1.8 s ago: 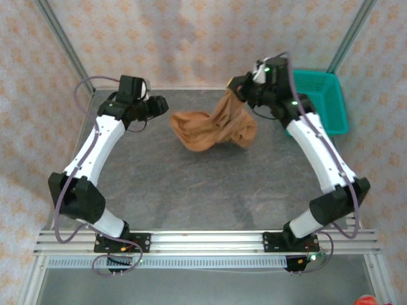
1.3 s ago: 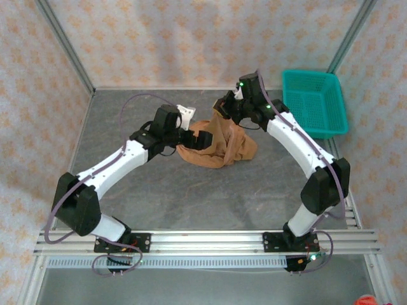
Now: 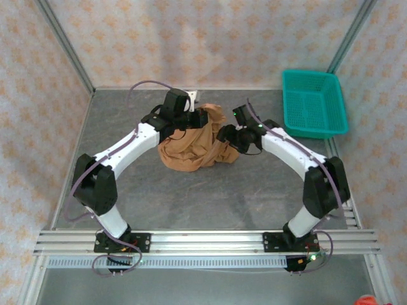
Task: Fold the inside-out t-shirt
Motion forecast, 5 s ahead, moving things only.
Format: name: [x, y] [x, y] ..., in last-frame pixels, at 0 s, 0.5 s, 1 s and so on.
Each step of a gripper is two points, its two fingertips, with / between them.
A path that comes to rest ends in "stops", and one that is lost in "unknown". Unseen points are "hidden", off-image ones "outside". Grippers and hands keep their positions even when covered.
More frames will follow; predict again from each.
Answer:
orange t-shirt: [200, 141] [197, 128] [206, 134] [203, 139] [198, 133] [180, 113] [191, 142] [209, 157] [211, 151] [210, 141] [209, 132]
robot's left gripper: [207, 117]/[207, 117] [190, 81]/[190, 80] [181, 93]/[181, 92] [189, 112]/[190, 112] [183, 111]/[183, 111] [134, 67]/[134, 66] [191, 80]/[192, 80] [172, 121]/[186, 119] [158, 170]/[170, 169] [172, 166]/[174, 165] [154, 114]/[155, 113]
robot's right gripper: [220, 139]/[232, 146] [228, 146]/[228, 146] [245, 154]/[253, 161] [214, 134]/[224, 141] [198, 123]/[198, 123] [236, 72]/[236, 72] [250, 126]/[250, 126] [266, 152]/[274, 159] [239, 150]/[249, 154] [240, 158]/[248, 160] [253, 144]/[253, 144]

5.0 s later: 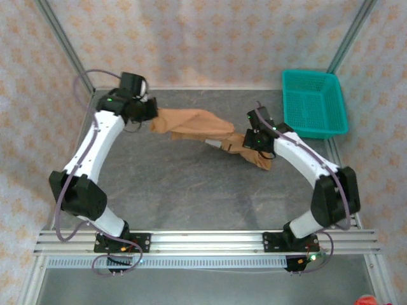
orange t-shirt: [209, 132] [214, 148] [219, 162] [222, 153] [218, 145] [205, 158] [201, 164] [197, 164] [192, 163] stops
robot's left gripper: [153, 113]/[154, 113] [131, 132]/[131, 131] [165, 137]/[176, 137] [179, 161]/[184, 160] [158, 119]/[158, 119] [160, 169]/[168, 169] [195, 155]/[208, 160] [212, 158]/[220, 164] [216, 154]/[216, 154] [213, 140]/[213, 140] [213, 147]/[213, 147]
robot's right gripper: [253, 143]/[253, 143] [264, 169]/[265, 169] [250, 146]/[262, 150] [244, 158]/[244, 158] [266, 111]/[266, 111] [254, 172]/[262, 177] [251, 154]/[258, 159] [249, 156]/[255, 159] [245, 163]/[245, 163] [247, 158]/[248, 159] [223, 151]/[236, 156]

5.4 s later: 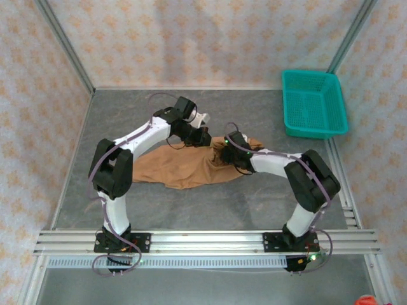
robot's left gripper: [211, 145]/[211, 145] [214, 144]/[214, 143] [215, 146]/[215, 146] [215, 145]/[215, 145] [214, 145]/[214, 145] [210, 135]/[210, 135] [208, 140]/[208, 140] [205, 140]/[206, 140] [209, 140]/[216, 142] [210, 150]/[218, 153] [212, 148]/[221, 151]
robot's right gripper: [225, 154]/[230, 156] [250, 146]/[250, 146] [243, 149]/[248, 151] [226, 153]/[233, 155] [226, 150]/[226, 150] [240, 131]/[240, 131] [219, 153]/[229, 157] [237, 150]/[237, 151] [231, 153]/[231, 153] stops

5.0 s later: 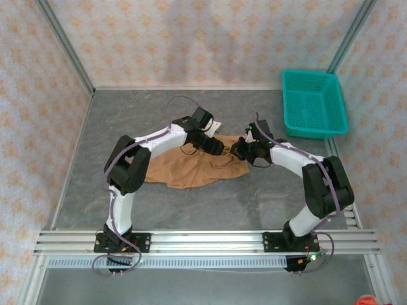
orange t-shirt: [189, 163] [190, 162] [191, 161] [191, 161] [191, 161] [191, 161] [191, 161] [191, 161] [191, 161] [192, 160] [200, 158]
robot's left gripper: [212, 148]/[221, 151] [216, 147]/[217, 147] [218, 124]/[218, 124] [216, 146]/[224, 146] [216, 160]/[225, 161] [219, 151]/[219, 151] [209, 144]/[210, 144] [211, 146]/[211, 146] [212, 145]/[212, 145] [185, 141]/[193, 137] [135, 164]/[143, 158]
robot's right gripper: [230, 152]/[230, 152] [231, 155]/[231, 155] [234, 159]/[234, 159] [232, 148]/[232, 148] [231, 146]/[231, 146] [235, 152]/[235, 152] [234, 153]/[236, 154] [217, 152]/[228, 157] [209, 155]/[222, 161] [221, 147]/[221, 147] [252, 134]/[252, 134]

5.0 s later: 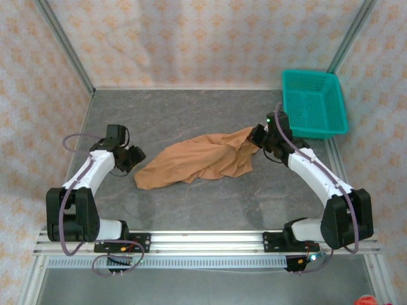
orange t-shirt: [200, 158] [200, 159] [193, 137] [186, 116] [184, 108] [188, 125] [195, 158] [196, 165] [196, 165] [194, 147] [194, 147]
robot's left gripper: [135, 164]/[143, 158] [131, 178]/[140, 171] [140, 187]/[145, 184] [125, 135]/[125, 135] [76, 76]/[77, 76] [79, 69]/[80, 69] [138, 107]/[148, 101] [157, 141]/[170, 137] [149, 184]/[165, 178] [147, 155]/[160, 149] [169, 171]/[185, 171]
robot's right gripper: [252, 134]/[252, 134] [251, 139]/[251, 139] [249, 137]/[249, 137] [257, 111]/[257, 111] [287, 64]/[287, 64] [303, 60]/[303, 60] [246, 82]/[253, 87] [233, 136]/[245, 140] [234, 183]/[246, 185] [231, 146]/[242, 150] [243, 171]/[250, 173]

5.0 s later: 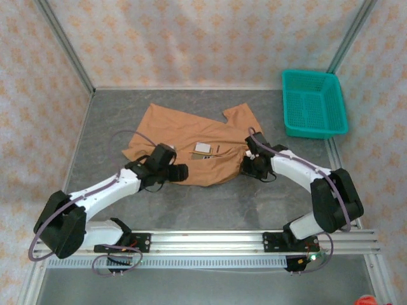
robot's left gripper: [170, 172]/[185, 171] [186, 176]/[201, 176] [173, 163]/[173, 163] [169, 157]/[169, 157] [179, 162]/[180, 162] [184, 149]/[198, 152] [206, 153]/[216, 161] [209, 160]/[211, 162] [212, 148]/[213, 148] stops
robot's right gripper: [243, 171]/[250, 173] [238, 168]/[242, 169] [246, 163]/[246, 163] [251, 166]/[251, 166] [250, 150]/[250, 150] [244, 150]/[244, 150] [242, 153]/[242, 154] [242, 153]/[242, 153] [245, 154]/[245, 154] [231, 150]/[237, 153] [214, 150]/[218, 155]

